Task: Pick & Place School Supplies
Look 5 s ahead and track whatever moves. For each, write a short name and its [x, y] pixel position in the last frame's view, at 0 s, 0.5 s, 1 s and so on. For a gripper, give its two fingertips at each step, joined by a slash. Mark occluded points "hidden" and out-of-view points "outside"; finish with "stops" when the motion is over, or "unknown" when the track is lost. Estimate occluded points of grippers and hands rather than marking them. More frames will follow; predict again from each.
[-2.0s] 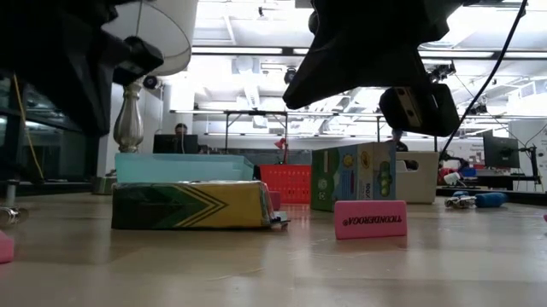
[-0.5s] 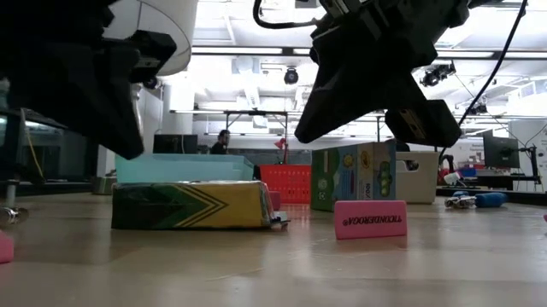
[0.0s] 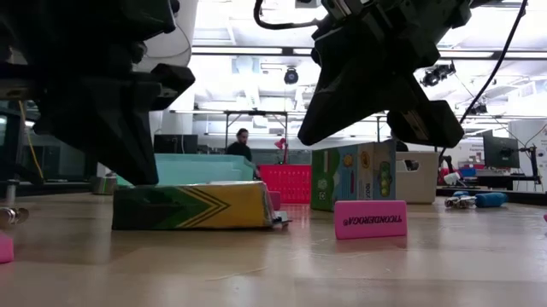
green and yellow crayon box: [194, 206] [182, 205] [170, 205] [164, 205] stops
robot's left gripper: [149, 188]/[149, 188] [128, 198]/[128, 198] [124, 195]/[124, 195] [124, 169]/[124, 169] [115, 170]/[115, 170] [113, 170]/[113, 170] [114, 170]/[113, 170] [114, 169]/[114, 169] [108, 175]/[108, 175] [84, 188]/[84, 188] [90, 194]/[90, 194]
robot's right gripper: [304, 142]/[304, 142] [306, 144]/[306, 144] [302, 140]/[302, 140] [285, 128]/[285, 128] [256, 65]/[256, 65] [232, 43]/[232, 44] [225, 33]/[238, 72] [232, 54]/[249, 100] [226, 52]/[248, 100] [228, 44]/[256, 103] [226, 59]/[254, 110]

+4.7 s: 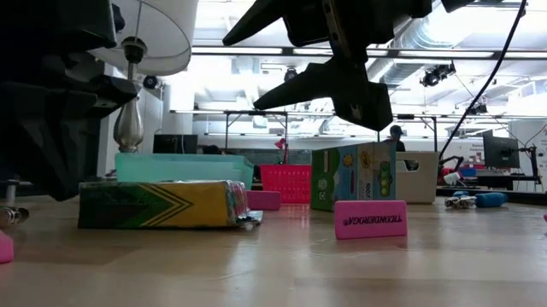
robot's left gripper: [72, 194]/[72, 194] [93, 194]/[93, 194] [93, 194]/[93, 194] [93, 194]/[93, 194] [92, 195]/[92, 195] [78, 196]/[77, 196] [80, 195]/[79, 195] [80, 195]/[79, 195] [82, 193]/[82, 193] [86, 191]/[86, 191] [93, 191]/[93, 191]
robot's right gripper: [226, 49]/[254, 104] [232, 69]/[254, 109] [249, 106]/[251, 109] [264, 128]/[264, 128] [197, 79]/[197, 80] [209, 123]/[209, 123] [207, 119]/[207, 119] [246, 150]/[246, 150] [246, 154]/[246, 154] [262, 178]/[262, 178] [247, 199]/[247, 199]

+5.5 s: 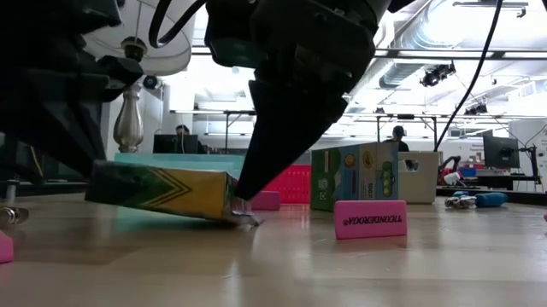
green and yellow crayon box: [167, 192] [159, 199] [154, 204] [156, 204] [156, 204] [156, 204] [147, 201] [119, 189] [109, 194] [99, 198] [91, 201]
robot's left gripper: [105, 170]/[105, 171] [89, 177]/[89, 177] [86, 179]/[86, 179] [93, 177]/[93, 177] [111, 167]/[111, 167] [114, 174]/[113, 174] [108, 180]/[108, 181] [101, 180]/[101, 180] [103, 133]/[103, 133] [80, 126]/[80, 126] [41, 152]/[41, 152]
robot's right gripper: [241, 196]/[241, 196] [236, 192]/[236, 192] [227, 186]/[227, 186] [235, 191]/[235, 191] [234, 190]/[235, 190] [226, 186]/[226, 186] [214, 188]/[214, 188] [174, 152]/[174, 152] [145, 117]/[145, 117] [155, 133]/[155, 134] [183, 162]/[184, 162]

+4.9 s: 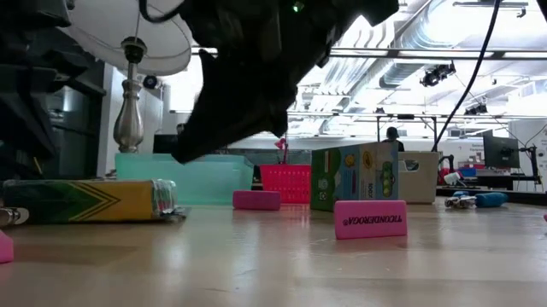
green and yellow crayon box: [91, 201] [91, 201] [91, 201] [87, 201] [80, 201] [75, 200] [66, 194] [58, 188] [80, 154] [83, 155] [66, 185]
robot's left gripper: [50, 152]/[50, 152] [46, 148]/[45, 148] [47, 159]/[47, 159] [36, 167]/[36, 167] [20, 184]/[20, 184] [16, 194]/[16, 194] [14, 196]/[14, 196] [25, 193]/[25, 193] [59, 189]/[59, 189] [69, 184]/[69, 184] [77, 156]/[77, 156]
robot's right gripper: [179, 159]/[179, 159] [194, 172]/[194, 172] [181, 207]/[181, 207] [167, 195]/[168, 195] [162, 190]/[162, 190] [155, 184]/[155, 184] [136, 183]/[136, 183] [125, 172]/[125, 172] [94, 121]/[94, 121] [104, 127]/[104, 127] [116, 138]/[116, 138]

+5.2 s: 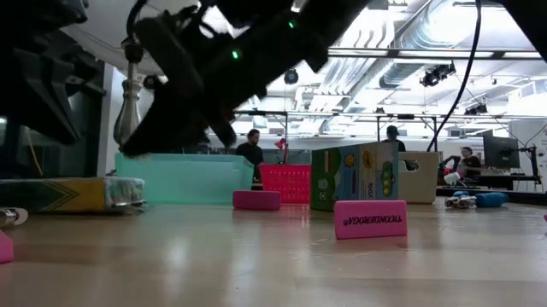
robot's left gripper: [77, 134]/[77, 134] [58, 139]/[58, 139] [50, 143]/[50, 143] [45, 143]/[45, 143] [38, 143]/[38, 143] outside outside outside outside stops
robot's right gripper: [124, 146]/[124, 146] [137, 159]/[137, 159] [131, 157]/[140, 165] [124, 164]/[144, 183] [116, 175]/[136, 194] [121, 179]/[140, 197] [122, 180]/[141, 198] [125, 183]/[144, 200] [134, 191]/[153, 207] [115, 206]/[134, 223] [120, 212]/[124, 215]

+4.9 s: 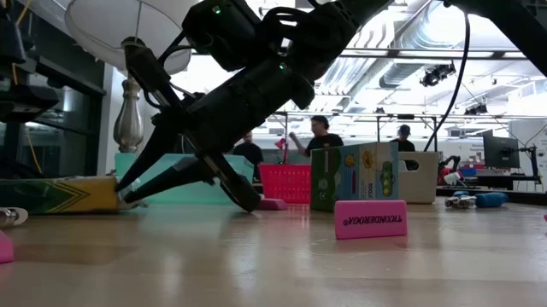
robot's right gripper: [119, 211]/[125, 217] [121, 214]/[121, 214] [122, 214]/[122, 215] [112, 204]/[127, 220] [114, 208]/[130, 224] [127, 216]/[144, 232] [136, 212]/[152, 225] [138, 212]/[153, 224] [137, 212]/[152, 224] [132, 207]/[147, 220] [126, 203]/[142, 217]

